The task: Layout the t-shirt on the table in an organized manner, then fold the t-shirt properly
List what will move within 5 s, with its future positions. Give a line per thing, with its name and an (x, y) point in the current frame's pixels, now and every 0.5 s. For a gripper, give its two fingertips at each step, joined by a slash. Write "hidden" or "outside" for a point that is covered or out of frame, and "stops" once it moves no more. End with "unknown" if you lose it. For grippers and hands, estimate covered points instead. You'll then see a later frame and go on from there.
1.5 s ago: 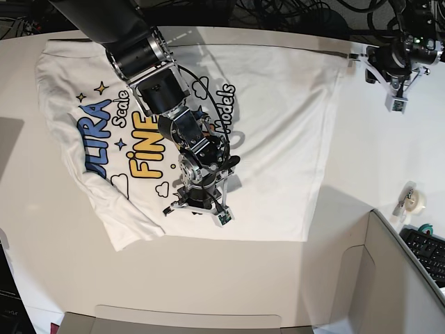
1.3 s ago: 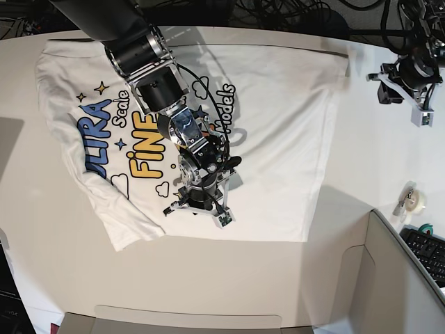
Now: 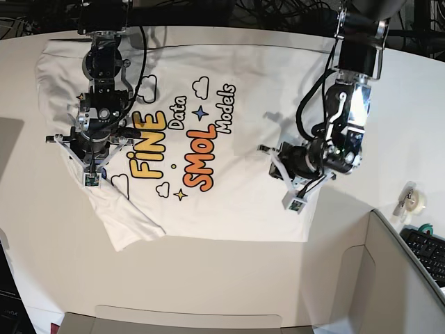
white printed t-shirt: (192, 137) (193, 148) (195, 159) (194, 158) (196, 148) (196, 148) (196, 148) (197, 149) (200, 148) (202, 147) (207, 146)
robot's left gripper: (258, 182)/(253, 179) (263, 199)/(259, 197) (294, 201)/(289, 199) (296, 194)/(292, 192) (269, 218)/(264, 216) (291, 235)/(287, 235) (304, 229)/(300, 229) (312, 219)/(308, 219) (314, 210)/(310, 210) (318, 193)/(314, 192) (325, 198)/(321, 196)
robot's right gripper: (87, 173)/(82, 173) (101, 189)/(97, 190) (93, 206)/(89, 205) (68, 196)/(64, 195) (123, 232)/(119, 232) (178, 243)/(173, 244) (153, 240)/(149, 241) (105, 241)/(101, 242) (61, 276)/(57, 276) (111, 228)/(106, 229) (86, 191)/(82, 192)

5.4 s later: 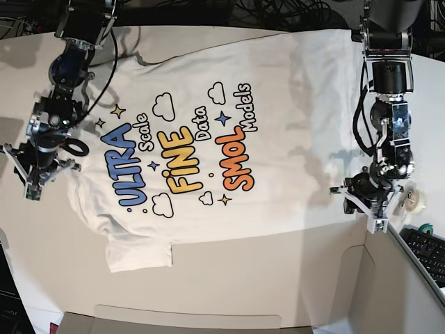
white printed t-shirt: (211, 144) (211, 144) (211, 144) (211, 144) (211, 144) (210, 148) (209, 152) (208, 156) stops
robot's left gripper: (340, 230)/(329, 229) (307, 184)/(294, 179) (308, 181)/(296, 175) (309, 179)/(296, 173) (309, 174)/(296, 168) (307, 159)/(295, 154) (284, 104)/(277, 98) (284, 120)/(280, 117) stops
robot's right gripper: (24, 197)/(17, 195) (36, 89)/(30, 85) (49, 91)/(46, 87) (61, 90)/(52, 78) (57, 107)/(51, 93) (54, 131)/(48, 118) (90, 142)/(82, 131) (108, 130)/(100, 121) (111, 105)/(103, 100) (140, 81)/(127, 85) (128, 70)/(115, 80)

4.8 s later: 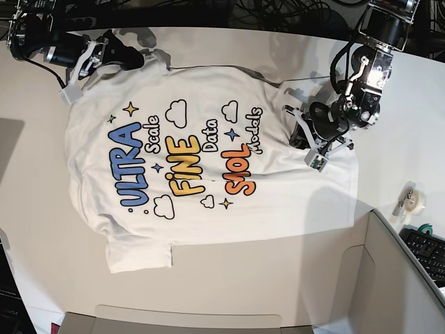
white printed t-shirt: (208, 157) (207, 156) (207, 155) (217, 149) (228, 142) (229, 142) (230, 142) (217, 140) (195, 137) (174, 131) (158, 127)
robot's left gripper: (285, 121)/(281, 118) (285, 121)/(281, 118) (285, 121)/(281, 118) (305, 107)/(300, 105) (321, 99)/(317, 97) (320, 98)/(316, 96) (319, 97)/(315, 95) (319, 97)/(315, 95) (310, 98)/(306, 95) (301, 97)/(298, 95) (297, 95)/(294, 93)
robot's right gripper: (134, 72)/(121, 82) (129, 49)/(114, 60) (49, 41)/(31, 48) (81, 91)/(58, 93) (120, 110)/(99, 112) (166, 109)/(148, 112) (170, 121)/(162, 121) (97, 112)/(96, 112) (57, 110)/(56, 110) (27, 89)/(26, 88) (9, 91)/(8, 91)

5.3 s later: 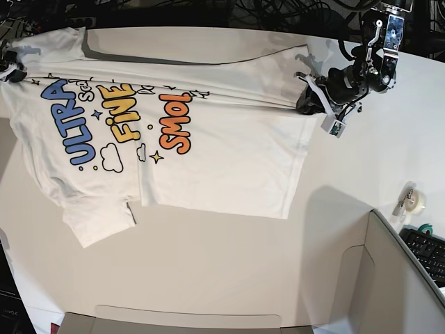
white printed t-shirt: (154, 127) (154, 129) (203, 137) (203, 136) (203, 136) (203, 136) (198, 131) (191, 123) (190, 121) stops
robot's left gripper: (297, 96)/(293, 94) (297, 96)/(294, 94) (323, 98)/(320, 96) (316, 93)/(312, 91) (315, 93)/(312, 91) (315, 93)/(311, 91) (315, 93)/(311, 91) (312, 94)/(308, 92) (312, 96)/(308, 94) (303, 85)/(299, 83) (296, 146)/(292, 144)
robot's right gripper: (9, 88)/(8, 87) outside outside (24, 125)/(3, 124) (116, 131)/(116, 131) (157, 106)/(157, 106) (141, 83)/(141, 83) (80, 54)/(80, 54) (47, 48)/(47, 48) (58, 86)/(58, 86) (68, 134)/(68, 134)

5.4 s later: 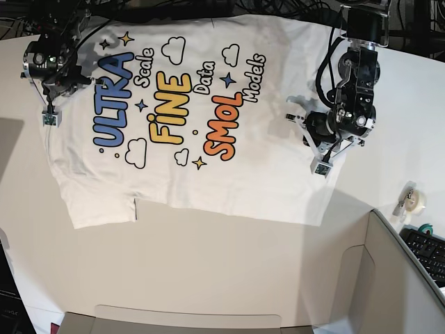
white printed t-shirt: (191, 118) (193, 138) (198, 155) (200, 161) (194, 155) (187, 149) (184, 150) (183, 160) (182, 163) stops
robot's left gripper: (294, 147)/(291, 145) (300, 163)/(296, 162) (309, 191)/(305, 189) (307, 194)/(303, 193) (308, 206)/(297, 202) (309, 202)/(297, 198) (292, 161)/(290, 160) (286, 168)/(284, 167) (289, 170)/(286, 169) (300, 190)/(291, 186) (306, 176)/(296, 172)
robot's right gripper: (69, 104)/(69, 104) (72, 159)/(72, 159) (93, 196)/(93, 196) (92, 192)/(92, 192) (75, 165)/(75, 165) (60, 168)/(50, 163) (60, 159)/(54, 156) (66, 194)/(60, 191) (73, 209)/(67, 207) (52, 219)/(46, 217) (18, 191)/(7, 186)

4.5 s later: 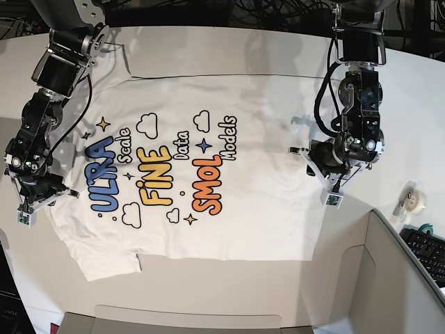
robot's left gripper: (300, 189)/(291, 185) (307, 179)/(297, 175) (311, 131)/(301, 126) (308, 118)/(299, 113) (308, 116)/(298, 111) (308, 116)/(299, 111) (347, 129)/(332, 128) (349, 100)/(338, 104) (325, 101)/(313, 104) (319, 103)/(319, 103) (321, 117)/(320, 117)
robot's right gripper: (53, 219)/(47, 217) (22, 200)/(10, 195) (11, 101)/(4, 93) (45, 91)/(35, 81) (62, 94)/(51, 86) (74, 97)/(65, 90) (86, 93)/(86, 93) (87, 95)/(87, 95) (88, 95)/(87, 94) (88, 95)/(87, 95) (85, 89)/(84, 89)

